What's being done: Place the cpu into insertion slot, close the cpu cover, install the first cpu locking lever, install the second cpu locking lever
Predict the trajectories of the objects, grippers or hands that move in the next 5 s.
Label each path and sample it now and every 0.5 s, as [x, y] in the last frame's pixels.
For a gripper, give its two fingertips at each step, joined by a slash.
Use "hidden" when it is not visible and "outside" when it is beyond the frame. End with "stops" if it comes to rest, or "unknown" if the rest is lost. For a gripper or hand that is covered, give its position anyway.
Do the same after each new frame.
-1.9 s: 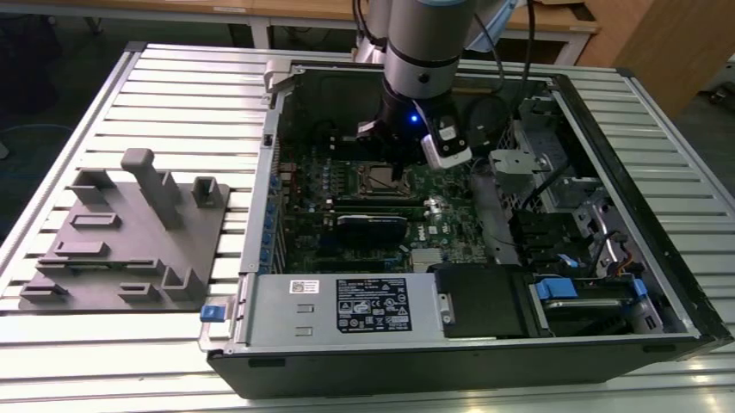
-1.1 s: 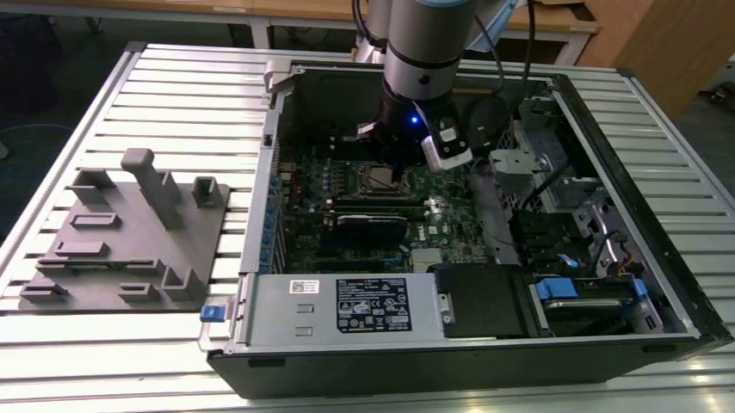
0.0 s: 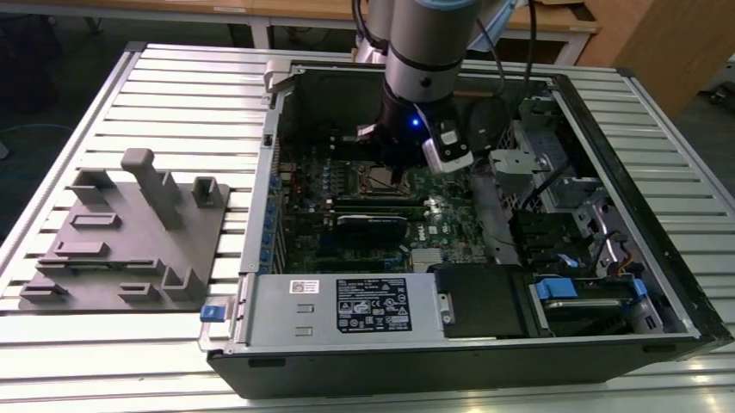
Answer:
gripper: [396, 188]/[395, 188] [395, 189]/[395, 189] [395, 191]/[395, 191] [389, 191]/[389, 191] [385, 191]/[385, 191] [380, 192]/[380, 192] [377, 193]/[377, 193] [374, 194]/[374, 194] stops

